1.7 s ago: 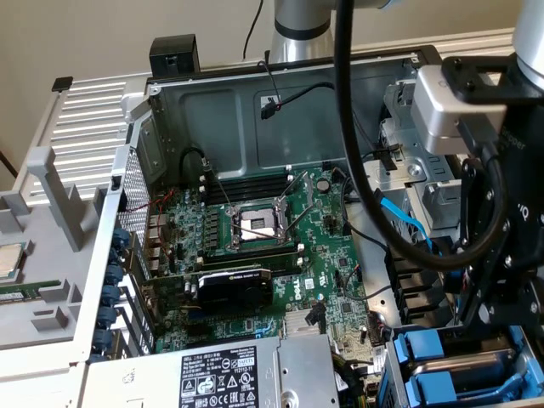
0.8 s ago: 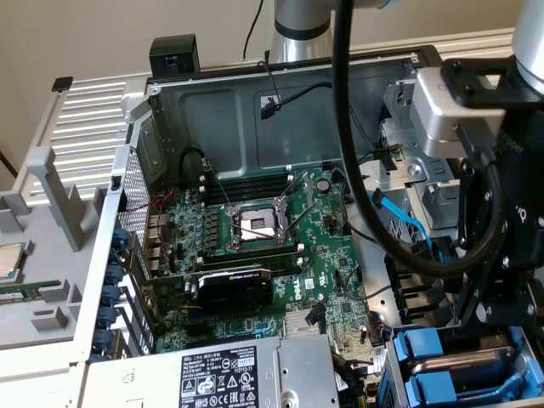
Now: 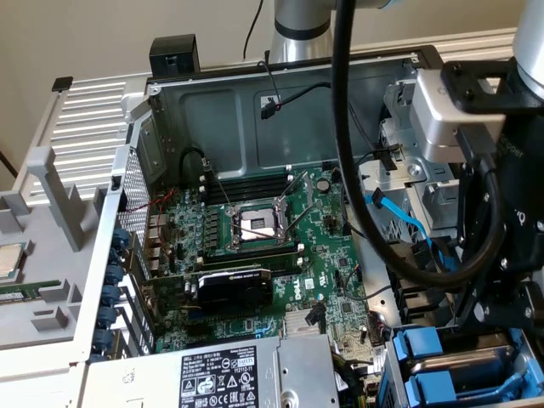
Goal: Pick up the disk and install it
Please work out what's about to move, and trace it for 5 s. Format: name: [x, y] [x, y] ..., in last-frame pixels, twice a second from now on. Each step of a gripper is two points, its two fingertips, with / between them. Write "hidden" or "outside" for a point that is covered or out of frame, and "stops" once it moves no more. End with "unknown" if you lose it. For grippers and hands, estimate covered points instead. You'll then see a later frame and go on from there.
black two-finger gripper: [461, 329]/[467, 340] [460, 329]/[466, 340] [459, 327]/[467, 341] [458, 321]/[469, 344] [459, 313]/[474, 344] [463, 307]/[477, 339] [468, 297]/[482, 330] [475, 280]/[489, 312] [481, 263]/[497, 295] [488, 246]/[504, 278] [487, 237]/[503, 269]

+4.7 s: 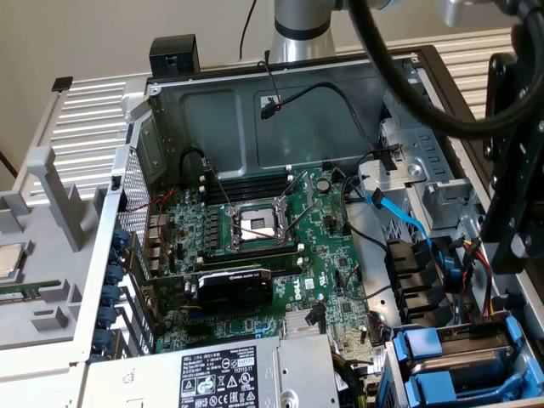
black two-finger gripper: [490, 240]/[507, 271] [484, 236]/[500, 267] [478, 232]/[494, 263] [472, 228]/[488, 258] [470, 227]/[485, 257] [470, 227]/[485, 257] [469, 225]/[484, 254] [466, 223]/[482, 253] [460, 227]/[476, 256] [457, 234]/[471, 263] [452, 242]/[466, 271]

